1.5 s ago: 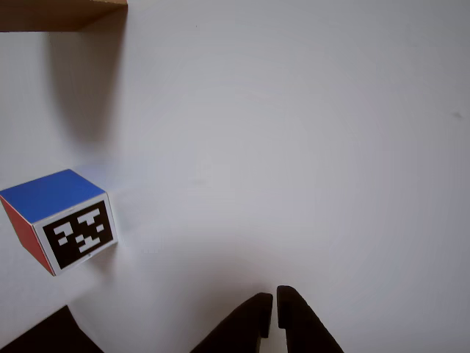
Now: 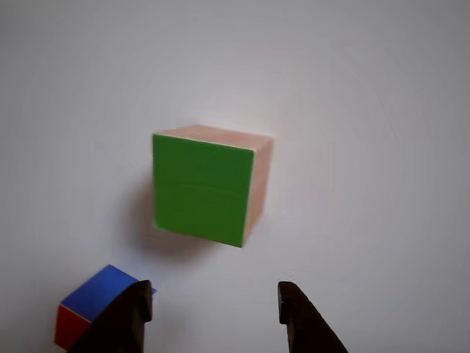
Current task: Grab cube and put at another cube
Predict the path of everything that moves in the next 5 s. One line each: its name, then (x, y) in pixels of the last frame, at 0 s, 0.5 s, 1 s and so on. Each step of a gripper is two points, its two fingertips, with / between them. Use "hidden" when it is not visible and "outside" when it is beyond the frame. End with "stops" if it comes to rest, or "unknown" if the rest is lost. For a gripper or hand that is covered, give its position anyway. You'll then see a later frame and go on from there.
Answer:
wooden cube with green face: (211, 182) (191, 232) (170, 282) (176, 313) (202, 315) (202, 314) (202, 314) (202, 313) (202, 314) (202, 314) (193, 298)
black two-finger gripper: (147, 282)/(283, 282) (109, 290)/(283, 282) (71, 298)/(283, 282) (80, 295)/(284, 283) (117, 294)/(285, 283) (117, 293)/(285, 283) (117, 293)/(285, 283) (117, 293)/(285, 283) (117, 293)/(285, 283) (117, 293)/(285, 283) (91, 292)/(284, 282)

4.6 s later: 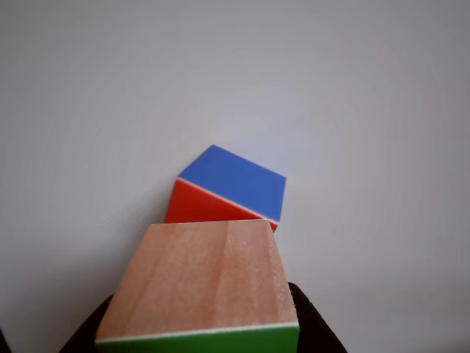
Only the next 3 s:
wooden cube with green face: (202, 314) (192, 295) (203, 180) (185, 232) (125, 255) (50, 266) (0, 274)
black two-finger gripper: (117, 293)/(285, 283) (87, 292)/(284, 282) (91, 295)/(283, 283) (229, 294)/(282, 287) (266, 294)/(282, 287) stops

